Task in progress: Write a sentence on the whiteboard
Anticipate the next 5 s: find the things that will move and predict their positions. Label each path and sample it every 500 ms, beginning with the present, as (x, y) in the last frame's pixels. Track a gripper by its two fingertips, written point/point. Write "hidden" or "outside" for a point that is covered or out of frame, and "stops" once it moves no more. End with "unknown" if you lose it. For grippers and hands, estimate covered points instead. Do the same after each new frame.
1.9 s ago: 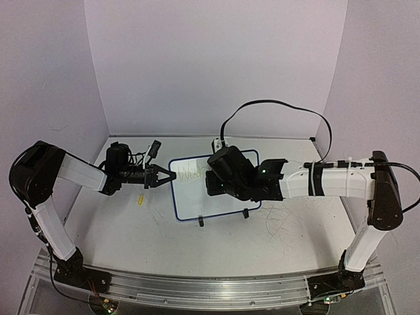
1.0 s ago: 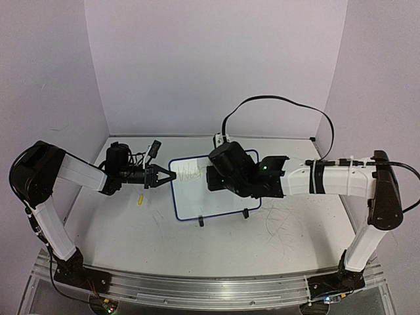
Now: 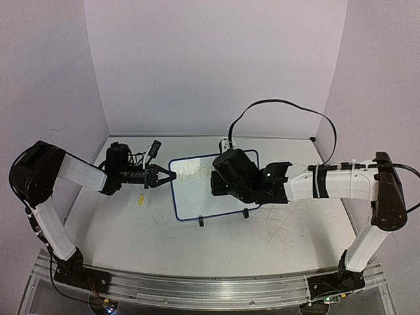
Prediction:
right gripper: (213, 180)/(216, 177) (213, 182)/(217, 179) (214, 177)/(217, 174) (214, 173)/(217, 169) (217, 175)/(220, 172) (218, 178)/(221, 174) (218, 179)/(222, 176) (230, 171)/(233, 168) (234, 172)/(237, 168) (231, 170)/(234, 167) (228, 167)/(231, 164)

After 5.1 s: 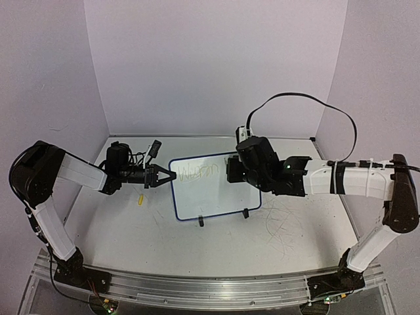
yellow marker: (230, 167) (230, 172) (230, 177) (230, 180) (229, 179) (229, 175) (230, 172) (232, 172) (232, 175) (233, 177) (240, 171)
right gripper: (228, 167)/(231, 164) (227, 172)/(231, 169) (227, 177)/(230, 173) (227, 180)/(230, 177) (227, 179)/(230, 175) (226, 175)/(229, 171) (227, 172)/(230, 169) (229, 172)/(233, 169) (230, 175)/(234, 172) (231, 177)/(235, 173) (237, 170)/(240, 167)

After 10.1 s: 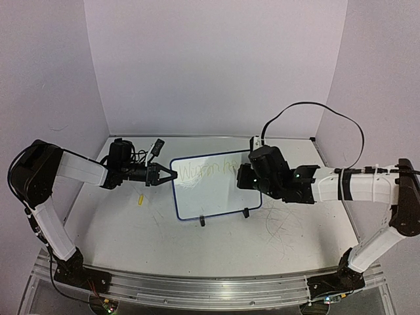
yellow marker: (240, 174) (242, 175) (246, 171) (248, 169) (246, 169) (244, 171) (245, 175) (246, 174) (246, 171) (245, 171) (246, 176)
right gripper: (238, 174)/(241, 171) (240, 175)/(244, 172) (245, 170)/(248, 167) (246, 169)/(249, 166) (245, 169)/(248, 166) (243, 171)/(246, 167) (243, 175)/(247, 172) (245, 174)/(248, 171) (245, 171)/(248, 168) (244, 171)/(247, 168) (245, 176)/(248, 173)

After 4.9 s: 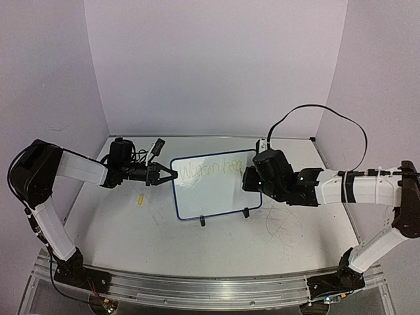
yellow marker: (245, 177) (250, 175) (253, 172) stops
right gripper: (243, 177)/(247, 173) (249, 175)/(252, 171) (251, 171)/(254, 168) (251, 170)/(254, 167) (250, 170)/(253, 167) (248, 169)/(251, 166) (247, 168)/(251, 165) (247, 169)/(251, 166) stops

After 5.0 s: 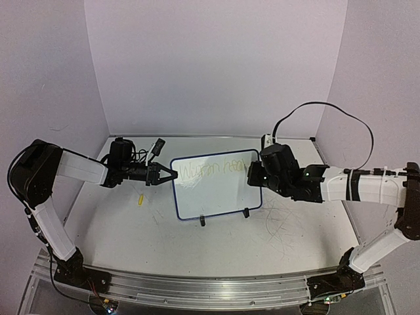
yellow marker: (250, 171) (251, 169) (253, 167) (254, 165) (253, 163) (254, 171) (255, 174) (257, 172) (253, 168) (253, 167) (261, 165)
right gripper: (249, 171)/(252, 168) (249, 169)/(253, 166) (252, 166)/(255, 163) (253, 164)/(256, 161) (252, 162)/(255, 159) (253, 170)/(256, 167) (254, 174)/(257, 170) (255, 171)/(258, 168) (251, 168)/(255, 165) (252, 166)/(255, 163) (259, 164)/(262, 161)

